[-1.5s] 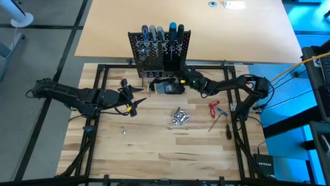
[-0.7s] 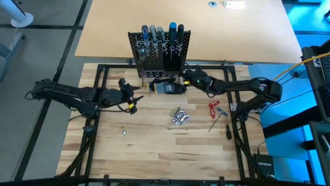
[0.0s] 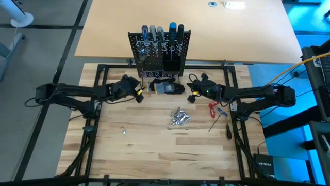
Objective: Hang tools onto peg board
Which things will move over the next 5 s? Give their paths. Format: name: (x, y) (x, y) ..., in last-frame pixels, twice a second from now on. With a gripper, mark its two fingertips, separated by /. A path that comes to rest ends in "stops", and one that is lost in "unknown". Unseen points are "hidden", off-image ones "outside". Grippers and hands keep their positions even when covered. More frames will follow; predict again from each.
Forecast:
robot's left gripper: (141, 82)/(145, 87) (139, 72)/(144, 76) (140, 68)/(145, 72) (146, 69)/(150, 74) (143, 70)/(146, 76) (140, 89)/(142, 95) (144, 109)/(145, 114) (147, 116)/(147, 121) stops
robot's right gripper: (187, 84)/(187, 84) (187, 83)/(187, 83) (187, 83)/(187, 83) (187, 83)/(187, 83) (187, 83)/(187, 83) (187, 87)/(187, 87) (191, 94)/(193, 91) (204, 105)/(208, 100) (204, 114)/(207, 109) (212, 136)/(212, 129) (224, 139)/(226, 133)

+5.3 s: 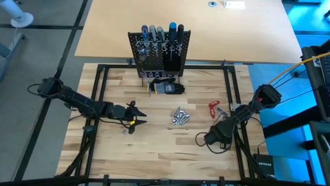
black screwdriver: hidden hidden hidden hidden hidden hidden hidden (171, 102) (159, 92) (152, 83) (147, 78)
robot's right gripper: (229, 139)/(230, 132) (230, 136)/(230, 130) (225, 134)/(224, 127) (218, 130)/(216, 123) (216, 129)/(215, 126) (214, 124)/(213, 120) (193, 113)/(193, 109) (167, 102)/(168, 97) (156, 90)/(158, 85) (146, 80)/(148, 76) (146, 78)/(148, 75)

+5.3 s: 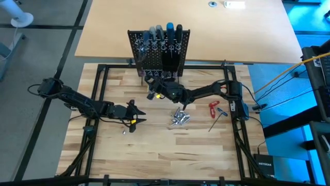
black screwdriver: (147, 79) (147, 81) (149, 88) (150, 96) (151, 99) (150, 98) (149, 98) (149, 97) (147, 88) hidden hidden
robot's left gripper: (146, 115)/(146, 119) (146, 114)/(146, 119) (142, 106)/(142, 111) (146, 98)/(149, 103) (146, 97)/(151, 103) (147, 94)/(152, 100) (148, 94)/(151, 99) (149, 94)/(151, 97) (147, 86)/(150, 88) (146, 73)/(149, 75) (152, 75)/(155, 77)
robot's right gripper: (146, 78)/(148, 75) (145, 81)/(147, 77) (145, 97)/(147, 93) (150, 99)/(152, 95) (149, 99)/(151, 95) (147, 100)/(149, 96) (147, 100)/(149, 96) (148, 99)/(151, 92) (173, 111)/(175, 102) (185, 113)/(190, 106) (185, 113)/(190, 107)

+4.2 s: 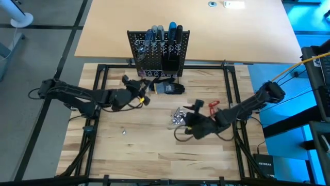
robot's left gripper: (146, 79)/(149, 82) (147, 73)/(150, 75) (151, 71)/(154, 73) (149, 69)/(153, 71) (150, 68)/(153, 70) (151, 70)/(154, 72) (151, 71)/(155, 73) (150, 72)/(155, 75) (149, 70)/(154, 73) (150, 68)/(155, 71) (151, 78)/(155, 81)

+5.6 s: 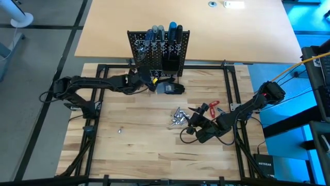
red T-handle hex key: (213, 112) (213, 112) (213, 112) (213, 112) (213, 112) (213, 112) (213, 112) (213, 112) (213, 113) (210, 114) (207, 115)
robot's left gripper: (150, 75)/(150, 75) (152, 75)/(152, 76) (155, 94)/(156, 95) (152, 112)/(152, 113) (149, 114)/(150, 115) stops
robot's right gripper: (184, 115)/(188, 108) (184, 115)/(188, 108) (184, 115)/(188, 108) (183, 115)/(188, 108) (179, 113)/(184, 106) (205, 109)/(210, 102) (212, 113)/(217, 107) (210, 113)/(216, 108) (210, 114)/(214, 109) (210, 113)/(212, 111) (201, 111)/(203, 109)

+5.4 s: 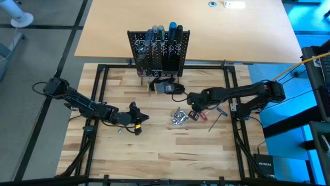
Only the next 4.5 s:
red T-handle hex key: (204, 115) (204, 117) (204, 117) (204, 117) (204, 117) hidden (182, 119) (177, 123) (177, 128) (177, 132)
robot's left gripper: (149, 117)/(149, 118) (149, 117)/(149, 118) (149, 117)/(149, 118) (148, 117)/(149, 118) (148, 117)/(149, 118) (149, 117)/(149, 118) (151, 117)/(152, 118) (164, 114)/(164, 121) (176, 117)/(175, 125) (175, 122)/(175, 123)
robot's right gripper: (193, 109)/(194, 108) (199, 116)/(200, 113) (199, 120)/(202, 115) (199, 119)/(202, 115) (200, 116)/(201, 114) (192, 113)/(194, 111) (178, 119)/(178, 116) (175, 126)/(174, 123) (174, 135)/(173, 131) (174, 134)/(173, 131)

